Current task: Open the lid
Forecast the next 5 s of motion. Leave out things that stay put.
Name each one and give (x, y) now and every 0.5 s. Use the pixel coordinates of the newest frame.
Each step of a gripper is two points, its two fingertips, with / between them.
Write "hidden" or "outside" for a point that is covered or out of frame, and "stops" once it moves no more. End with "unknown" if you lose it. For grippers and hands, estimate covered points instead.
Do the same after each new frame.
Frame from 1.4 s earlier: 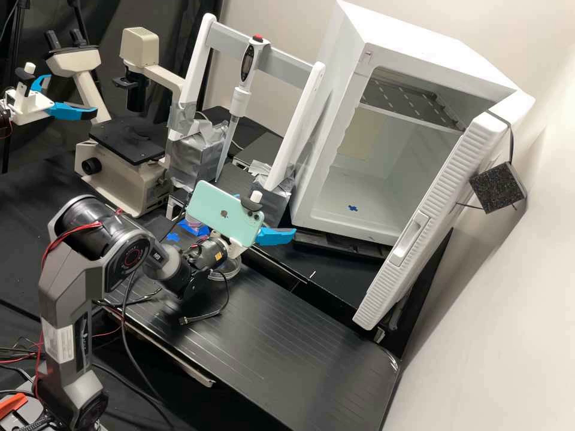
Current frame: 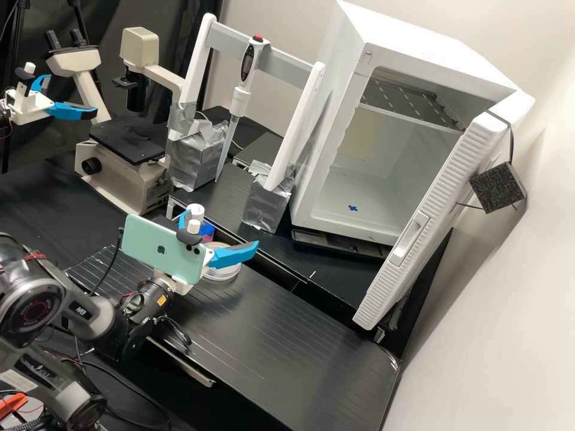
clear petri dish lid: (220, 259) (220, 259) (220, 259) (220, 259) (220, 259) (220, 259) (221, 259) (222, 257) (221, 252) (241, 266) (261, 281)
robot's right gripper: (254, 243)/(207, 219) (259, 256)/(212, 231) (255, 261)/(209, 237) (257, 263)/(210, 238) (259, 268)/(213, 242) (254, 263)/(222, 245) (254, 264)/(221, 245) (253, 264)/(221, 245) (252, 258)/(219, 239) (268, 266)/(236, 242) (293, 305)/(267, 274)

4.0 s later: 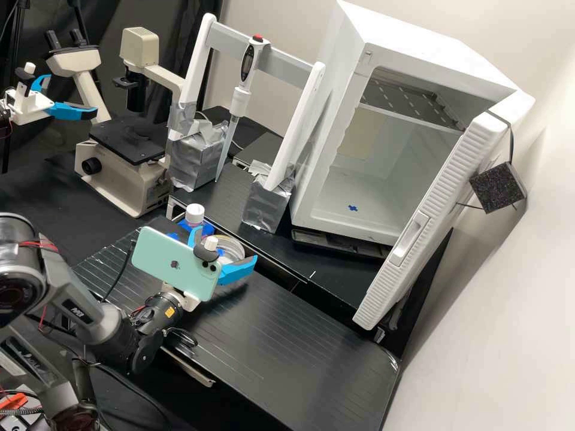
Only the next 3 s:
clear petri dish lid: (221, 252) (241, 266) (261, 281) (277, 293) (277, 298) stops
robot's right gripper: (252, 258)/(219, 239) (268, 266)/(236, 242) (293, 305)/(267, 274) (306, 312)/(280, 281) (312, 320)/(275, 276) (303, 302)/(265, 258) (262, 240)/(217, 208)

